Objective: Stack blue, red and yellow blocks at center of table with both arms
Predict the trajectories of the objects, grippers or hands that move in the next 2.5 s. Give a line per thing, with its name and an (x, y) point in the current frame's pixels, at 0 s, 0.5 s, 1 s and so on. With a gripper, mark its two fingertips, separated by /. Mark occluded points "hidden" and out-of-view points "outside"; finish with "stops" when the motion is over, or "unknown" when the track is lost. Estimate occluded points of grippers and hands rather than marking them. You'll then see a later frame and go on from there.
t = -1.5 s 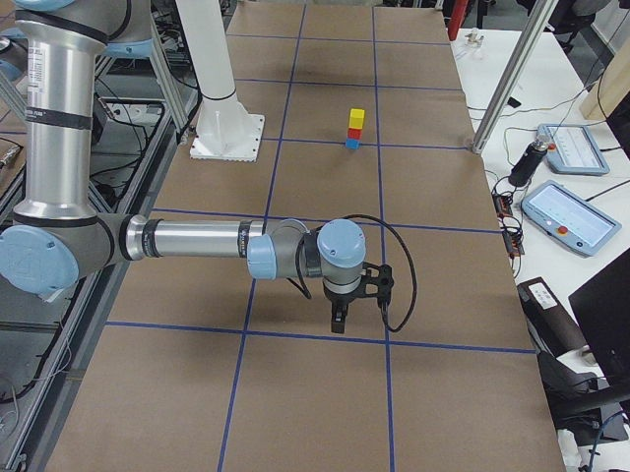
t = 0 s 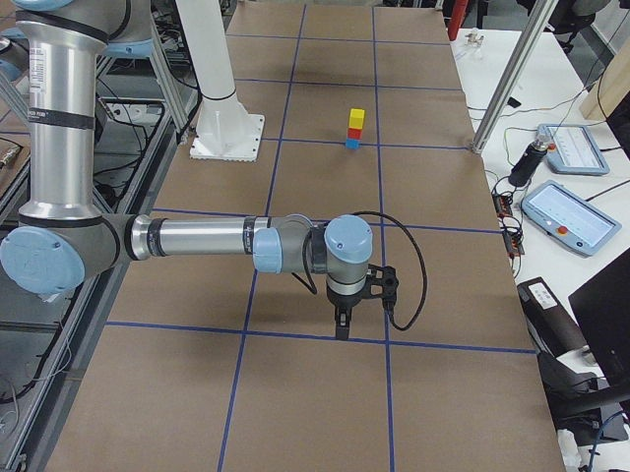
robot's right gripper: (344, 298)/(343, 333) (349, 300)/(349, 334) (354, 294)/(355, 327) (354, 293)/(356, 327) (353, 293)/(354, 327) (352, 283)/(353, 317)

